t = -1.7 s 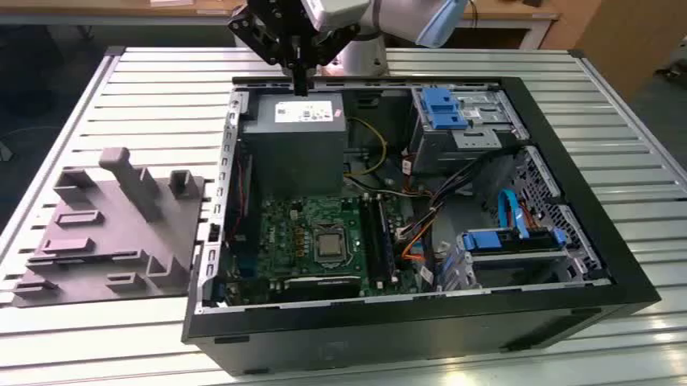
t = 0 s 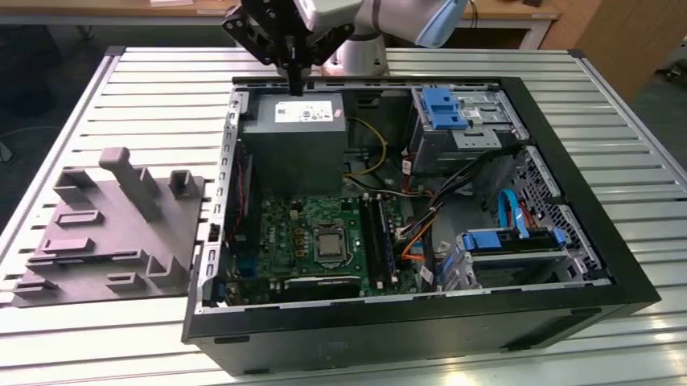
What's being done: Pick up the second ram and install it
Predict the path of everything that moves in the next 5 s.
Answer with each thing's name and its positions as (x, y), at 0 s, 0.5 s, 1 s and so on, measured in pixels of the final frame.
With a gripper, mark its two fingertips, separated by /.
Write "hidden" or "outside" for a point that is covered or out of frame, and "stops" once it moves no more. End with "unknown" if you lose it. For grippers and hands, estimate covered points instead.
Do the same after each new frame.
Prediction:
gripper: (300, 101)/(300, 101) (292, 101)/(292, 101) (283, 101)/(283, 101) (275, 102)/(275, 102) (265, 102)/(265, 102) (254, 103)/(254, 103) (244, 104)/(244, 104) (236, 104)/(236, 104) (227, 105)/(227, 105) (216, 106)/(216, 106) (205, 107)/(205, 107)

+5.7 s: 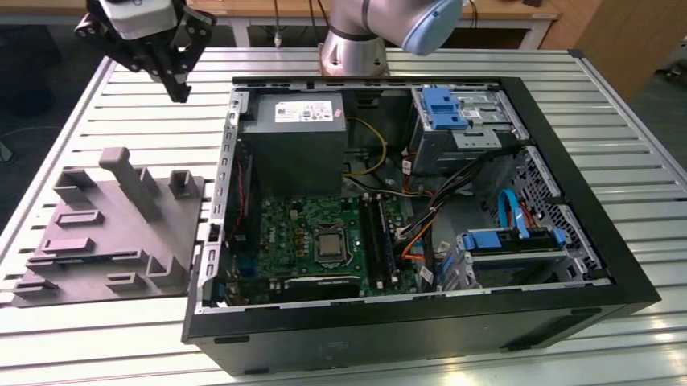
gripper: (188, 108)/(188, 108) (176, 109)/(176, 109) (163, 110)/(163, 110) (151, 111)/(151, 111) (141, 113)/(141, 113) (135, 117)/(135, 117) (128, 120)/(127, 120) (119, 123)/(119, 123) (113, 127)/(112, 127) (110, 132)/(110, 132) (107, 137)/(107, 137)

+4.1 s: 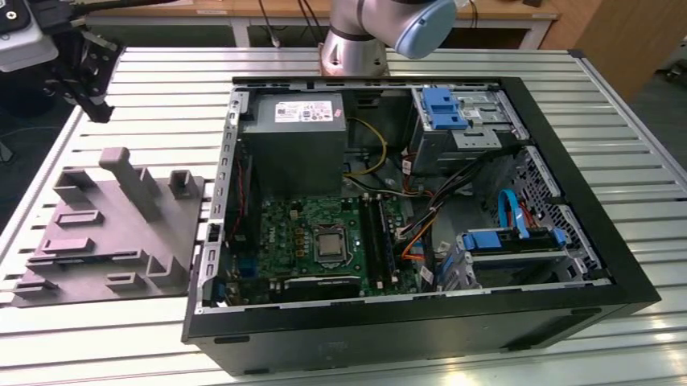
gripper: (112, 128)/(112, 128) (110, 133)/(110, 133) (106, 138)/(106, 138) (102, 142)/(102, 142) (97, 146)/(97, 146) (91, 150)/(91, 150) (86, 155)/(86, 155) (82, 160)/(82, 160) (81, 166)/(80, 166) (79, 172)/(79, 172) (78, 179)/(78, 179)

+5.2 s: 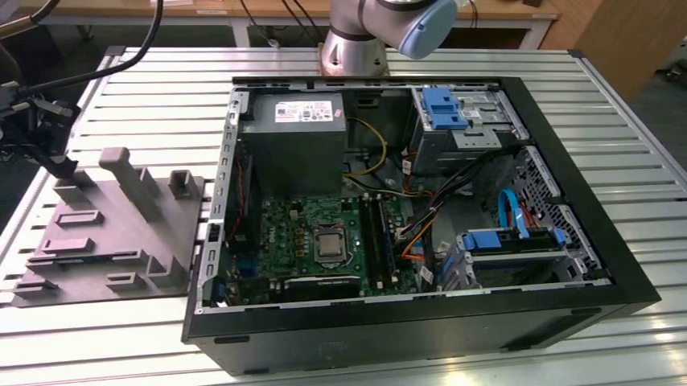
gripper: (78, 182)/(77, 182) (76, 189)/(76, 189) (76, 195)/(75, 195) (74, 201)/(74, 201) (74, 207)/(73, 207) (73, 212)/(73, 212) stops

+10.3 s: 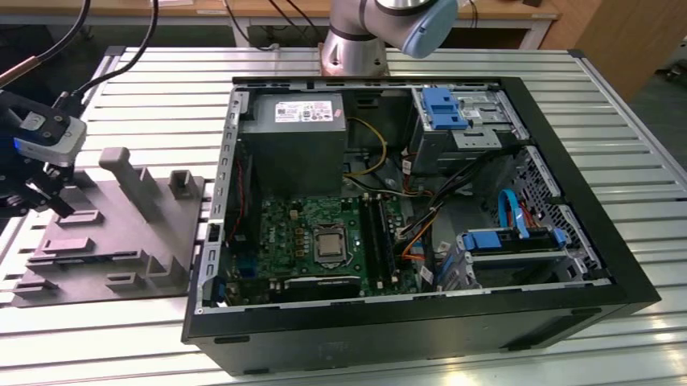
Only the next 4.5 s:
gripper: (75, 220)/(75, 220) (75, 221)/(75, 221) (75, 222)/(75, 222) (75, 223)/(75, 223) (75, 224)/(75, 224) (75, 226)/(75, 226) (76, 227)/(76, 227) (76, 228)/(76, 228) (76, 230)/(76, 230) (76, 235)/(76, 235)

